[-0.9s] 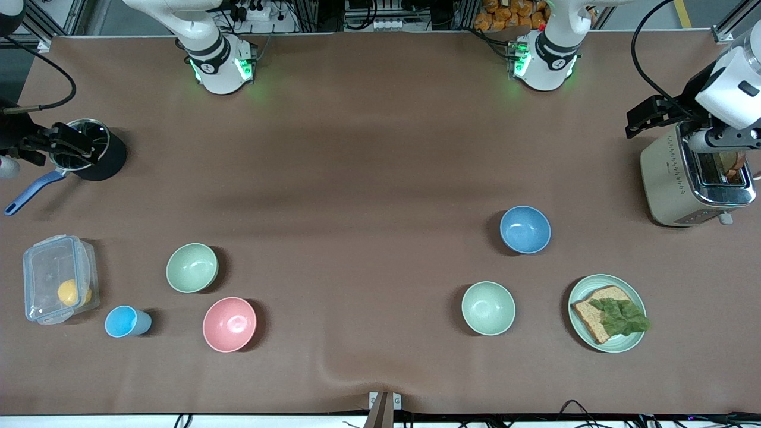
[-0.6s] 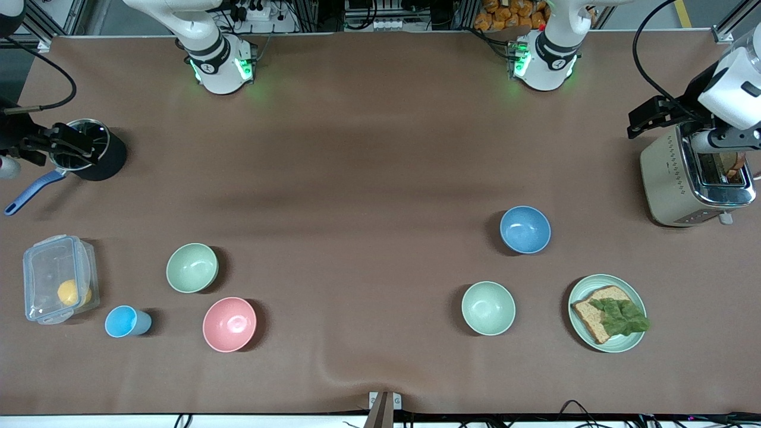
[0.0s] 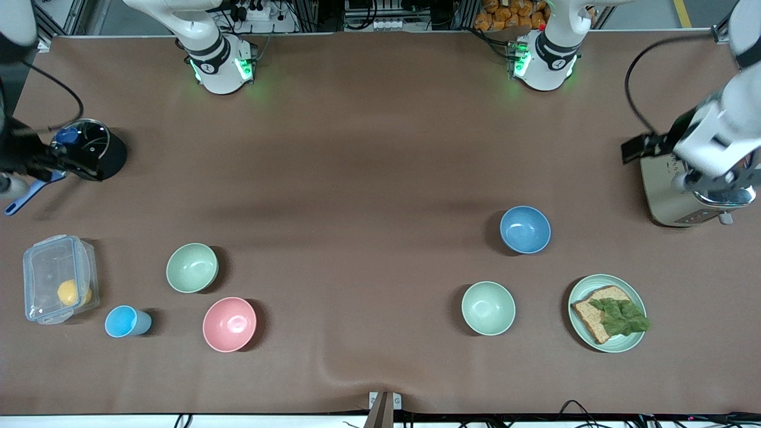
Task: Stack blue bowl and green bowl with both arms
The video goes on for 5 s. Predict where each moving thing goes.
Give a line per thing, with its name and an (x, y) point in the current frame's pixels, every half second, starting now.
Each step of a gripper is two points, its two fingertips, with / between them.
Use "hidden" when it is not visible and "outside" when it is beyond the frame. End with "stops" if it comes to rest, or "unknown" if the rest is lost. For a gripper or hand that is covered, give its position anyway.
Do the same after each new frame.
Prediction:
green bowl: (191, 267) (191, 267) (191, 267) (192, 267) (198, 267) (228, 262) (304, 248) (357, 243) stops
blue bowl: (524, 229) (524, 229) (524, 229) (524, 229) (524, 229) (521, 226) (522, 231) (523, 237) (513, 236) (462, 229) (400, 230)
robot's left gripper: (625, 161)/(673, 157) (580, 215)/(618, 208) (561, 220)/(594, 214) (539, 226)/(570, 222) (539, 226)/(556, 224) (543, 226)/(544, 226) (544, 230)/(546, 230) (545, 236)/(547, 236) (537, 236)/(538, 236) (486, 227)/(487, 227) (407, 219)/(408, 218)
robot's right gripper: (55, 179)/(101, 178) (114, 241)/(151, 240) (148, 264)/(180, 265) (158, 267)/(186, 270) (181, 267)/(186, 267) (208, 263)/(210, 263) (284, 250)/(286, 250) (338, 243)/(340, 243) (333, 245)/(345, 247) (307, 244)/(330, 263) (307, 241)/(324, 266)

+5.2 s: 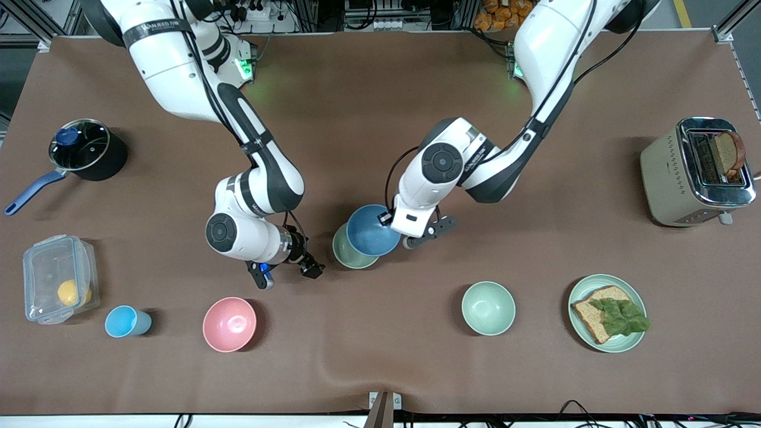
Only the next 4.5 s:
blue bowl: (373, 231) (362, 233) (360, 237) stops
robot's left gripper: (394, 221)/(395, 220) (382, 224)/(383, 223) (380, 231)/(381, 231) (378, 231)/(379, 231) (368, 234)/(381, 227) (402, 259)/(432, 240) (494, 240)/(532, 223) (590, 202)/(636, 190) (621, 156)/(672, 152) (633, 151)/(682, 150)
robot's right gripper: (307, 241)/(322, 267) (307, 246)/(321, 272) (310, 249)/(322, 275) (321, 246)/(332, 273) (320, 247)/(331, 274) (324, 246)/(335, 273) (290, 259)/(309, 282) (178, 246)/(212, 255) (97, 192)/(137, 190) (81, 175)/(125, 174)

